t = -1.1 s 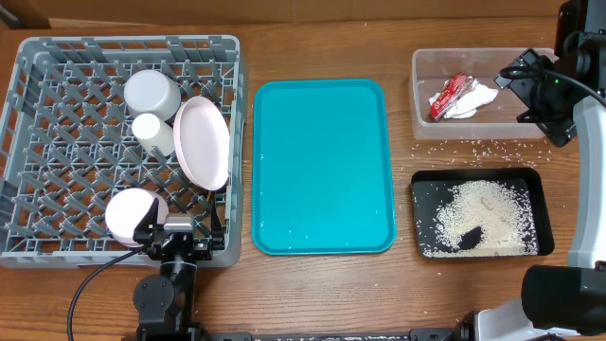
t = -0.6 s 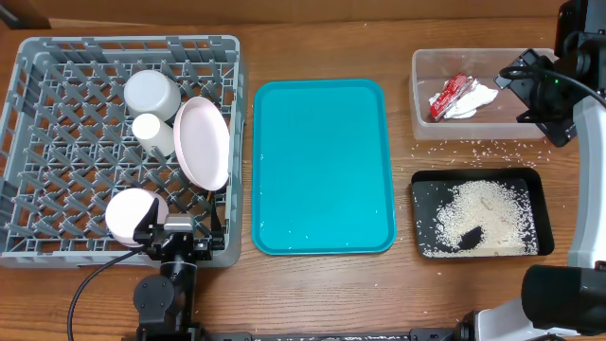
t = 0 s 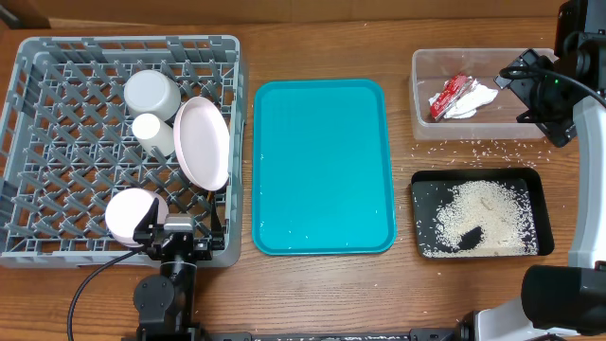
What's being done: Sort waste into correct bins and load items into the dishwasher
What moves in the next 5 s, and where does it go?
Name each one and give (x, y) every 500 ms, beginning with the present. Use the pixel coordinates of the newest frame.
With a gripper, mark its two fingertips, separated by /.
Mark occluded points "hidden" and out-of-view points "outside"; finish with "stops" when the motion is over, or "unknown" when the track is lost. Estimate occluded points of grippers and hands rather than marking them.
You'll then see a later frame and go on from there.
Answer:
robot's right gripper: (508, 86)/(547, 127) (516, 66)/(555, 109) (517, 96)/(554, 135) (478, 160)/(513, 178) (463, 180)/(497, 193) (458, 187)/(492, 198) (454, 188)/(492, 197) (439, 192)/(487, 190) stops

